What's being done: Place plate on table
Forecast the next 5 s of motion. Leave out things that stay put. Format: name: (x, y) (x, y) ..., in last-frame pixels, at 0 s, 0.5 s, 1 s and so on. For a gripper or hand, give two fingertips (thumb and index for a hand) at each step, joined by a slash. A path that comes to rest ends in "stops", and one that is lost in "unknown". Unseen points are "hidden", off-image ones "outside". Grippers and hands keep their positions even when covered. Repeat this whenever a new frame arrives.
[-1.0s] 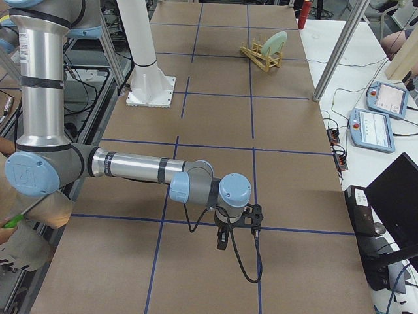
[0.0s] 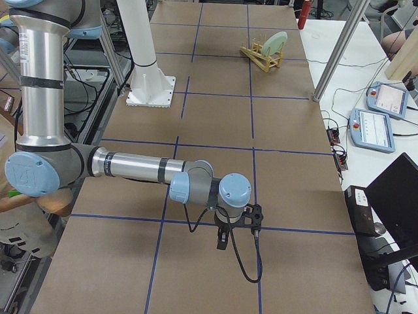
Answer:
pale green plate: (274, 43) (274, 43) (274, 43) (274, 43) (274, 43) (275, 38) (275, 32) (276, 27) (262, 30) (241, 49) (224, 64)
green-handled reacher stick: (29, 188) (44, 191) (25, 247) (21, 260) (17, 273) (16, 268) (16, 261) (16, 253) (7, 276) (15, 268) (21, 248)
right gripper: outside outside outside outside (276, 28)/(285, 22) (278, 24)/(285, 19) (279, 20)/(284, 17) (281, 16)/(284, 14) (269, 22)/(271, 20) (249, 49)/(250, 47) (233, 70)/(233, 68)
human hand: (18, 194)/(33, 198) (19, 189)/(30, 192) (29, 200)/(25, 215) outside outside outside outside (25, 230)/(16, 237) (8, 260)/(3, 267) outside outside

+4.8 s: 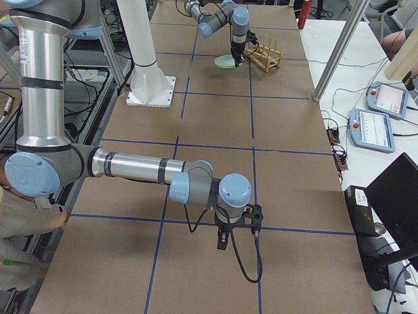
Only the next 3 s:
pale green plate: (227, 61) (219, 68) (213, 73) stops
green-handled reacher stick: (20, 263) (24, 220) (24, 202) (19, 236) (15, 256) stops
right gripper: (236, 67)/(237, 64) (225, 77)/(226, 74) (218, 83)/(219, 80) outside outside outside outside
human hand: outside outside (24, 203)/(35, 205) (24, 221)/(21, 226) (23, 234)/(12, 237) (21, 237)/(11, 234) (18, 241)/(10, 230)

